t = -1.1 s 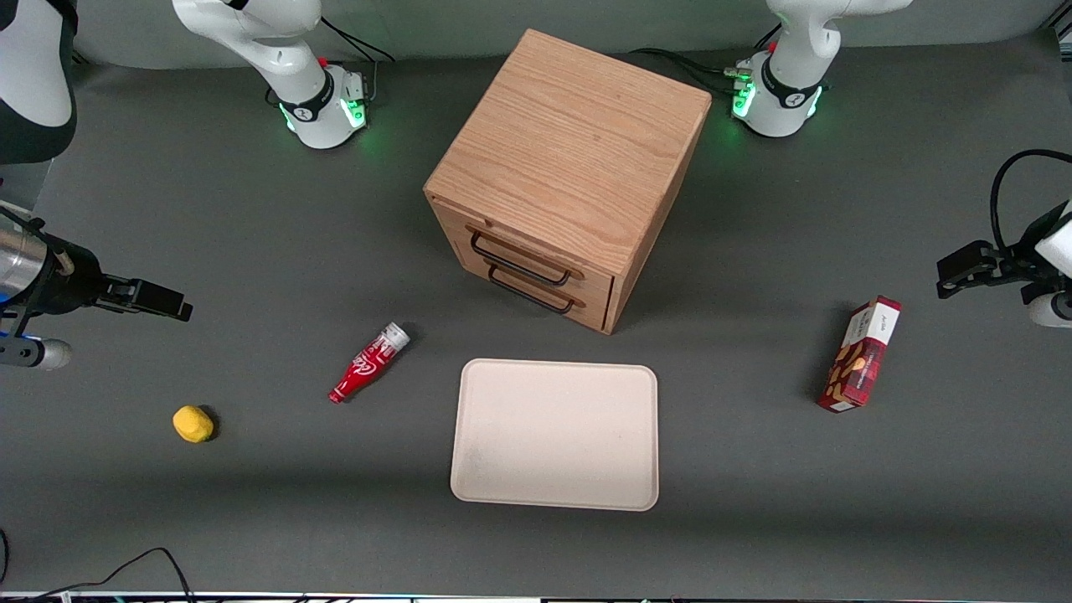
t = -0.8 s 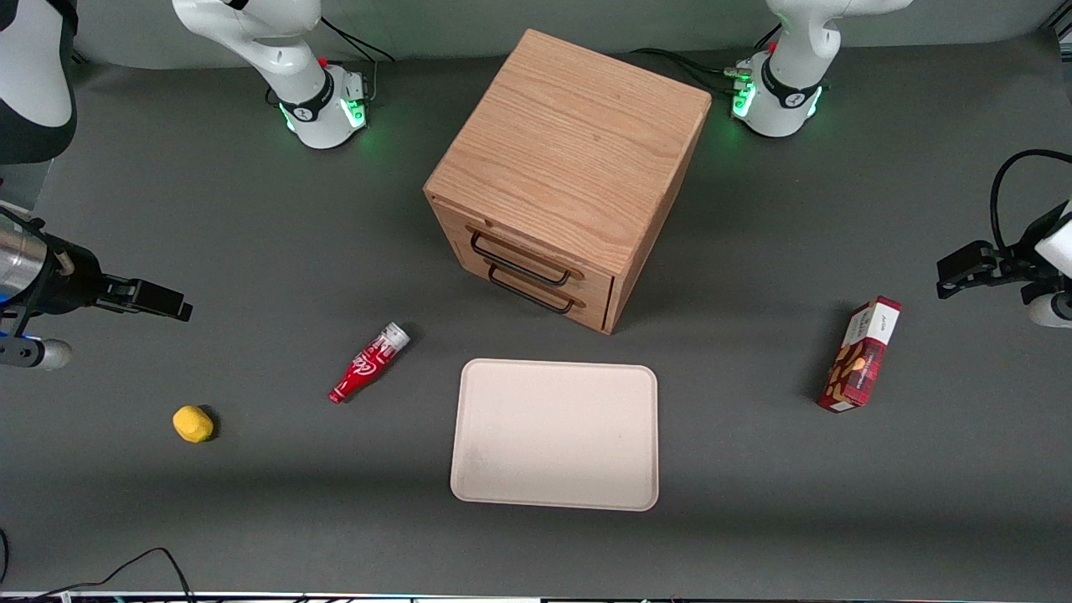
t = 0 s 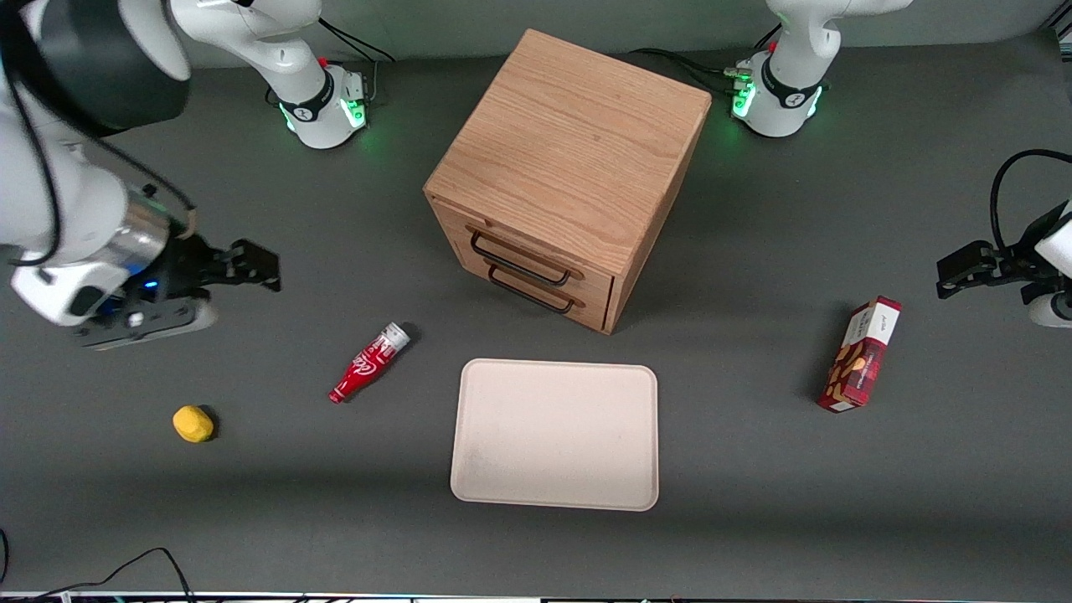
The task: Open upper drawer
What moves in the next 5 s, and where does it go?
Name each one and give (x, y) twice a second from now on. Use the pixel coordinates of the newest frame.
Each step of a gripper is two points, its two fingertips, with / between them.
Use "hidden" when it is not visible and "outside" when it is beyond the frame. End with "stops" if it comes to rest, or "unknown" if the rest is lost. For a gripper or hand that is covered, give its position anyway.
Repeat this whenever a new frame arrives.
upper wooden drawer with black handle: (556, 178) (556, 178) (556, 178) (556, 178) (556, 178) (556, 178) (556, 178) (532, 228) (510, 271) (497, 296) (498, 301)
gripper: (212, 300)/(276, 286) (303, 282)/(360, 246) (407, 286)/(452, 242) (459, 307)/(494, 259) (484, 302)/(513, 255) (490, 309)/(519, 264) (488, 317)/(516, 271) (450, 362)/(481, 316) (413, 405)/(449, 360) (394, 429)/(433, 384) (398, 429)/(438, 385)

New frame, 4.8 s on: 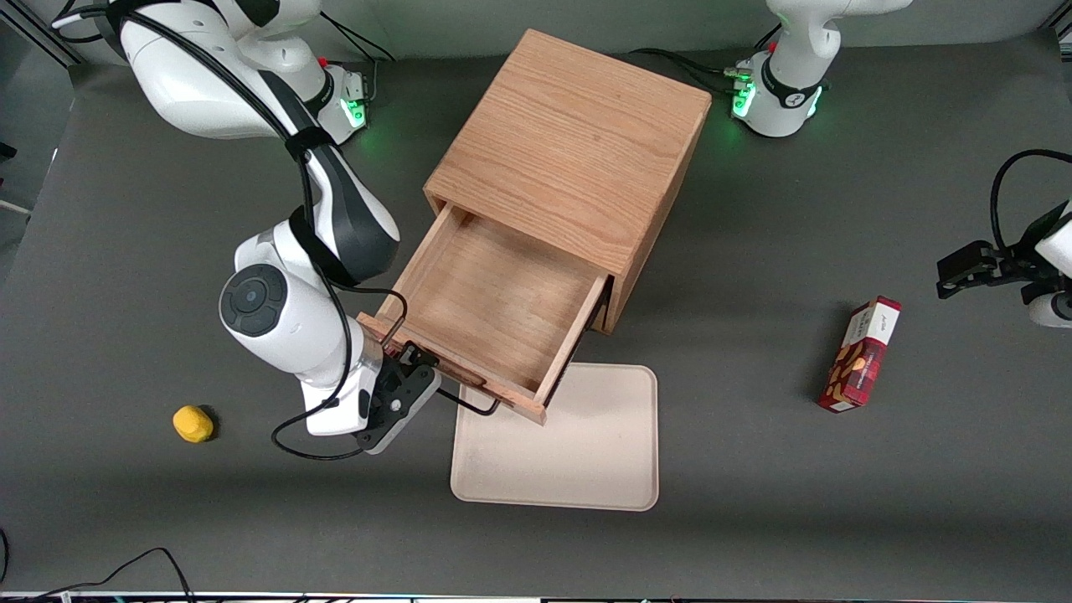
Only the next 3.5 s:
gripper: (394, 430)/(433, 386) (402, 427)/(443, 384) (403, 425)/(444, 383) (414, 419)/(456, 377) (381, 405)/(427, 364) (263, 360)/(319, 324) (150, 336)/(219, 313) (116, 311)/(176, 309)

